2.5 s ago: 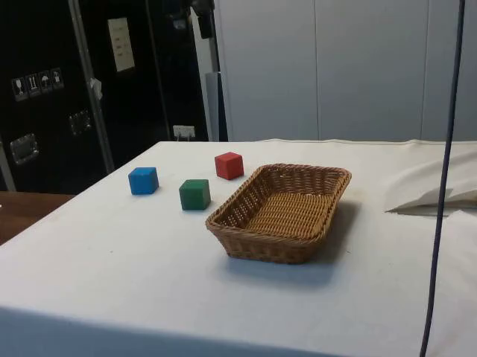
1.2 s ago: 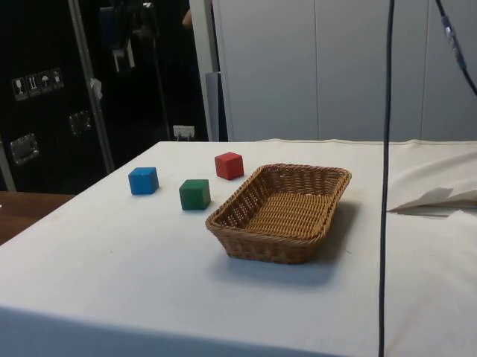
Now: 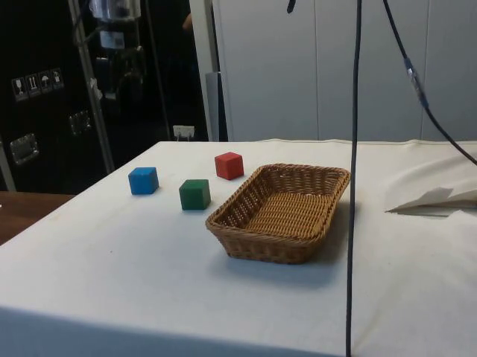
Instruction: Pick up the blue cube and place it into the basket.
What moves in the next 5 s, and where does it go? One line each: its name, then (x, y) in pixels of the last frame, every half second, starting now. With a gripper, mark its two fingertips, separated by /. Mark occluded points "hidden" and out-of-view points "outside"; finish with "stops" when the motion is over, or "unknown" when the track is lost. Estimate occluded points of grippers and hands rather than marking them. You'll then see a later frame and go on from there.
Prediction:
blue cube: (144, 181) (144, 181) (144, 181) (144, 181) (144, 181) (144, 181) (144, 180) (144, 180) (143, 179) (144, 160) (151, 142)
black robot gripper: (113, 113)/(137, 102) (116, 125)/(137, 114) (122, 140)/(140, 128) (125, 158)/(141, 145) (128, 169)/(143, 155) (134, 176)/(147, 162) (137, 182)/(148, 169) (140, 187)/(148, 176) (139, 187)/(147, 177) (140, 169)/(148, 159) (147, 149)/(155, 140)

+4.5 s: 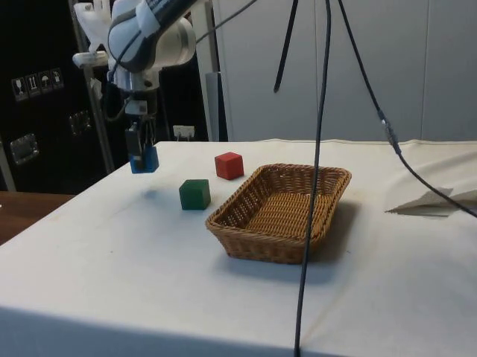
blue cube: (144, 159) (151, 141) (164, 131) (176, 126) (189, 124) (202, 122) (217, 121) (232, 121) (239, 123) (251, 139) (264, 160)
black robot gripper: (140, 167)/(148, 158) (148, 148)/(155, 139) (160, 139)/(167, 131) (173, 134)/(179, 125) (186, 131)/(192, 123) (201, 130)/(205, 122) (215, 129)/(219, 121) (230, 130)/(233, 122) (238, 132)/(240, 123) (250, 149)/(251, 138) (264, 171)/(263, 159)

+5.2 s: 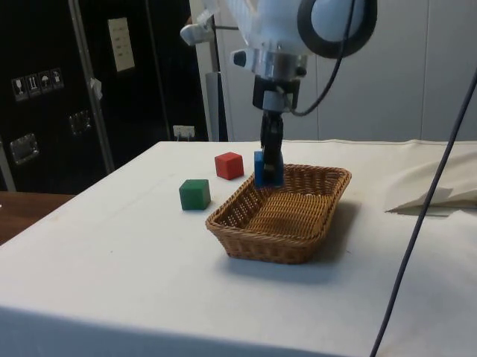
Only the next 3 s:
blue cube: (269, 169) (278, 185) (285, 198) (284, 203) stops
black robot gripper: (270, 179)/(268, 167) (279, 197)/(277, 182) (287, 210)/(285, 194) (289, 208)/(284, 190) (277, 199)/(277, 181) (260, 184)/(261, 168) (241, 173)/(245, 157)

